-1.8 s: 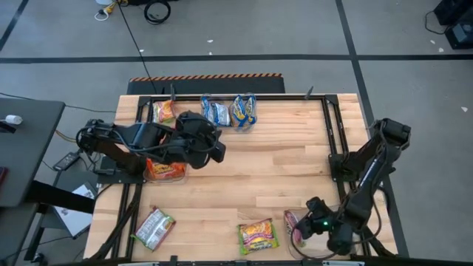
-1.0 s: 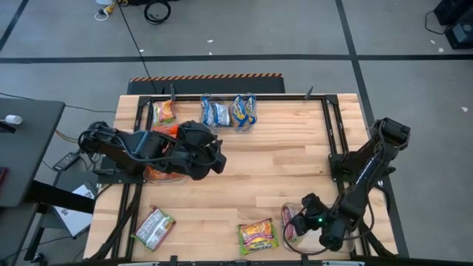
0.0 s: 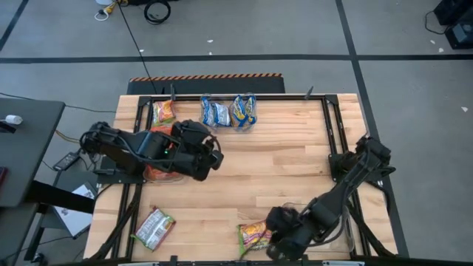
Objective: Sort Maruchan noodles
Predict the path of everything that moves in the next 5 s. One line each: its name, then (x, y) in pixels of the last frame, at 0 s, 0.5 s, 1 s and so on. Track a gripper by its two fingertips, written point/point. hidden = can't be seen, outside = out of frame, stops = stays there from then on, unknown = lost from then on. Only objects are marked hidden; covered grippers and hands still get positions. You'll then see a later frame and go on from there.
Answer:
green and pink Maruchan noodle packet: (258, 236) (258, 236) (258, 236) (258, 236) (258, 236) (258, 236) (258, 236) (258, 236) (258, 235) (256, 235) (293, 232)
robot's left gripper: (211, 133)/(217, 137) (201, 128)/(206, 132) (202, 132)/(206, 138) (203, 132)/(207, 137) (202, 124)/(208, 129) (202, 119)/(207, 123) (201, 122)/(206, 126) (202, 125)/(207, 130) (189, 167)/(191, 173) (168, 207)/(167, 215) (160, 216)/(158, 224)
robot's right gripper: (271, 245)/(273, 240) (260, 263)/(265, 263) (257, 261)/(262, 262) outside/(250, 262) (260, 248)/(260, 241) (262, 257)/(260, 251) (264, 255)/(262, 249) (259, 251)/(257, 245) (261, 249)/(259, 244) (257, 244)/(257, 244) (262, 242)/(262, 242)

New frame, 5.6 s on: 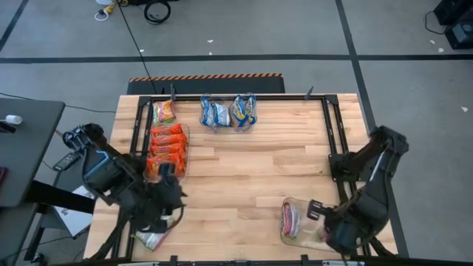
green and pink Maruchan noodle packet: (337, 228) (330, 231) (342, 237) (342, 238) (341, 238) (340, 238) stops
robot's left gripper: (186, 198)/(185, 207) (213, 187)/(214, 195) (214, 186)/(215, 194) (214, 187)/(214, 195) (207, 199)/(208, 206) (182, 222)/(185, 228) (155, 239)/(164, 246) (153, 243)/(168, 249) (156, 241)/(168, 245) (152, 230)/(164, 233) (153, 228)/(160, 232)
robot's right gripper: (330, 224)/(330, 224) (329, 235)/(329, 235) (344, 240)/(344, 240) (349, 239)/(349, 239) (350, 239)/(348, 239) (351, 237)/(345, 235) (325, 219)/(317, 211) (321, 223)/(314, 214) (319, 222)/(313, 213) (319, 222)/(313, 213) (318, 217)/(312, 207)

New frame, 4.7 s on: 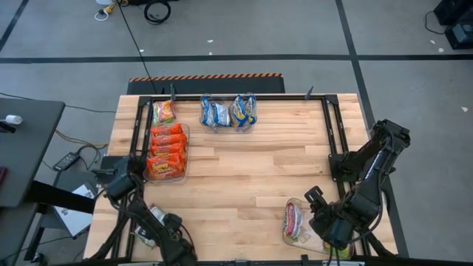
green and pink Maruchan noodle packet: (152, 227) (177, 218) (229, 206) (260, 200) (261, 201) (266, 192) (266, 182) (289, 190) (311, 211) (310, 226) (306, 227)
robot's left gripper: (152, 231)/(163, 237) (166, 224)/(167, 225) (234, 209)/(234, 209) (251, 204)/(251, 204) (253, 210)/(253, 210) (260, 193)/(259, 194) (262, 185)/(261, 188) (224, 159)/(222, 173) (184, 138)/(187, 149) stops
robot's right gripper: (319, 222)/(312, 212) (311, 206)/(305, 197) (292, 205)/(287, 187) (303, 207)/(288, 179) (280, 203)/(269, 175) (278, 214)/(263, 188) (265, 197)/(259, 185) (285, 176)/(286, 168) (308, 217)/(317, 215) (310, 216)/(319, 216) (299, 220)/(313, 218)

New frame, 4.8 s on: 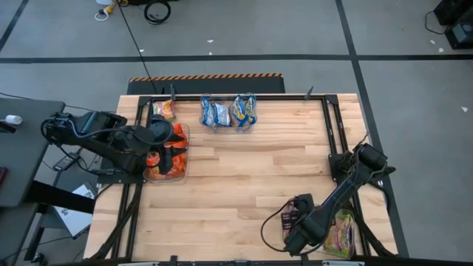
robot's left gripper: (185, 140)/(188, 150) (185, 140)/(188, 151) (184, 144)/(186, 155) (183, 145)/(186, 156) (183, 149)/(185, 160) (185, 166)/(187, 177) (196, 163)/(200, 172) (173, 121)/(182, 122) (160, 107)/(171, 103) (161, 114)/(171, 110) (166, 113)/(167, 112)
robot's right gripper: (300, 217)/(312, 216) (304, 221)/(317, 218) (307, 229)/(317, 226) (308, 224)/(308, 224) (314, 219)/(316, 218) (324, 236)/(324, 233) (314, 230)/(314, 229) (317, 209)/(317, 205) (302, 191)/(307, 179) (292, 165)/(299, 152) (295, 157)/(302, 144)

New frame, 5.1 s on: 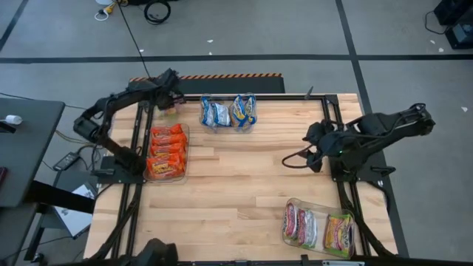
green and pink Maruchan noodle packet: (169, 103) (205, 92) (246, 144) (257, 163) (260, 167) (259, 164) (261, 163) (296, 178) (331, 213) (329, 217) (326, 221)
robot's left gripper: (169, 108)/(169, 108) (196, 93)/(197, 93) (242, 145)/(242, 145) (251, 162)/(251, 162) (255, 164)/(255, 164) (256, 162)/(256, 162) (238, 149)/(242, 154) (233, 167)/(237, 177) (239, 171)/(242, 181) (241, 179)/(242, 189) (239, 192)/(241, 201)
robot's right gripper: (297, 154)/(303, 141) (291, 137)/(296, 124) (283, 135)/(288, 128) (265, 159)/(268, 150) (255, 164)/(256, 157) (254, 160)/(254, 158) (253, 153)/(253, 151) (284, 172)/(288, 171) (327, 209)/(333, 209) (321, 212)/(327, 212) (333, 209)/(339, 206)

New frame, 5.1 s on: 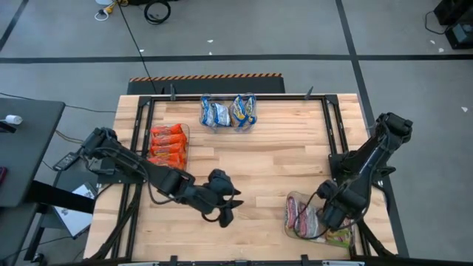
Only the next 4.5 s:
green and pink Maruchan noodle packet: (339, 227) (340, 231) (340, 235) (338, 240) stops
green and pink Maruchan noodle packet: (308, 221) (308, 226) (307, 231) (303, 231) stops
green and pink Maruchan noodle packet: (326, 222) (325, 226) (324, 231) (322, 236) stops
green and pink Maruchan noodle packet: (293, 214) (293, 219) (293, 225) (289, 224) stops
clear plastic bin: (319, 220) (320, 225) (320, 229) (316, 233) stops
robot's left gripper: (240, 192)/(243, 201) (252, 211)/(256, 219) (263, 210)/(266, 218) (265, 206)/(268, 214) (255, 220)/(258, 229) (248, 221)/(248, 221) (245, 172)/(245, 172) (231, 134)/(231, 134) (200, 131)/(200, 131) (163, 135)/(163, 136)
robot's right gripper: (336, 211)/(342, 207) (332, 219)/(338, 215) (338, 231)/(341, 225) (319, 245)/(321, 239) (310, 227)/(312, 220) (269, 196)/(269, 196) (265, 152)/(265, 152) (276, 135)/(276, 133) (293, 138)/(293, 136) (306, 138)/(306, 136)

